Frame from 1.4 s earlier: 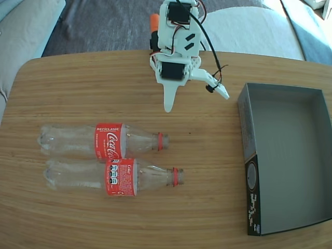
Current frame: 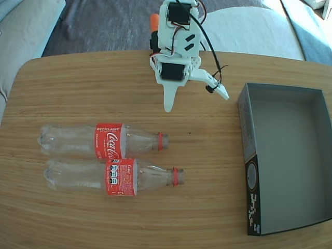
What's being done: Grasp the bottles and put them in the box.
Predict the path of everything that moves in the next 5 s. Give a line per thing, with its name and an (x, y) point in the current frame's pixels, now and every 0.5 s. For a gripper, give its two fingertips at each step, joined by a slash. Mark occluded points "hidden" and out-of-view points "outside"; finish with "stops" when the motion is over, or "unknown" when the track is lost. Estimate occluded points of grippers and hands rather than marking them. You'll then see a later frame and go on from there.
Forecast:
gripper: (170, 110)/(170, 110) (170, 110)/(170, 111) (169, 111)/(169, 111) (170, 113)/(169, 114) (169, 119)/(165, 140) (168, 128)/(164, 154) (172, 141)/(169, 169) (171, 144)/(167, 183) (169, 157)/(164, 196) (173, 156)/(170, 196) (173, 153)/(170, 192)

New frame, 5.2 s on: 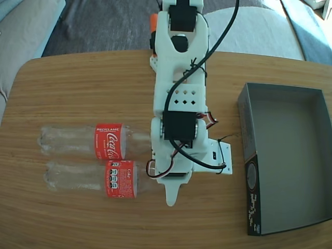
clear plastic Coca-Cola bottle: (112, 178) (112, 179) (112, 179) (112, 179) (112, 178) (112, 176) (112, 176) (111, 177) (109, 177) (100, 188) (87, 200)
gripper: (173, 161)/(170, 200) (170, 163)/(164, 202) (172, 170)/(166, 208) (173, 170)/(167, 209) (173, 164)/(168, 201) (174, 165)/(171, 182) (174, 165)/(172, 179) (173, 165)/(171, 178) (172, 166)/(170, 179) (168, 180)/(165, 193) (159, 184)/(158, 199)

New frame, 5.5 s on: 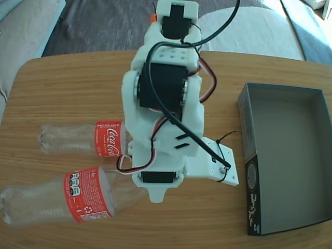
clear plastic Coca-Cola bottle: (78, 197) (174, 202) (241, 198) (263, 179) (286, 161) (297, 150) (288, 154) (284, 158) (282, 157) (276, 164) (277, 164)
gripper: (160, 179)/(159, 195) (210, 174)/(217, 188) (279, 130)/(292, 137) (297, 90)/(309, 93) (280, 87)/(291, 91) (279, 91)/(290, 95) (271, 95)/(282, 99) (268, 100)/(279, 104) (267, 99)/(277, 103) (265, 99)/(287, 108) (272, 108)/(295, 118)

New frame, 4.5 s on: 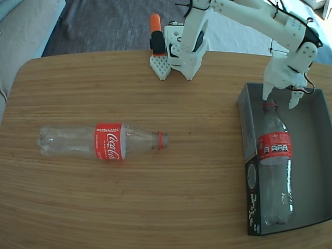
gripper: (265, 99)/(287, 108) (272, 110)/(295, 120) (263, 126)/(288, 142) (232, 121)/(247, 146) (209, 100)/(211, 125) (198, 110)/(192, 134) (186, 120)/(182, 143) (177, 121)/(175, 145) (164, 123)/(163, 146) (160, 127)/(159, 150) (161, 125)/(161, 154)

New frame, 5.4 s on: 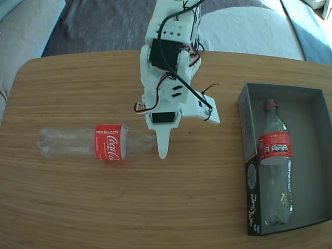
clear plastic Coca-Cola bottle: (102, 142) (102, 141) (102, 141) (101, 143) (102, 141) (102, 140) (106, 148) (112, 159) (118, 171) (219, 180) (308, 151)
gripper: (161, 126)/(162, 155) (155, 133)/(153, 162) (153, 135)/(151, 164) (155, 138)/(154, 167) (157, 139)/(157, 158) (158, 137)/(158, 150) (156, 147)/(156, 160) (159, 151)/(160, 162) (184, 160)/(189, 172) (269, 143)/(285, 148) (324, 77)/outside

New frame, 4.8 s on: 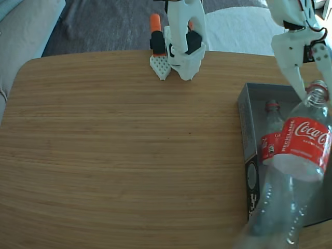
clear plastic Coca-Cola bottle: (292, 175) (324, 126) (326, 137) (331, 146) (328, 158) (331, 143) (327, 143) (315, 151) (311, 155) stops
gripper: (315, 105)/(330, 103) (309, 65)/(319, 61) (315, 81)/(325, 78) (326, 90)/outside (325, 103)/outside (324, 91)/outside (316, 91)/(325, 89) (312, 93)/(329, 89) (315, 124)/outside (274, 145)/(283, 147) (207, 133)/(207, 133)

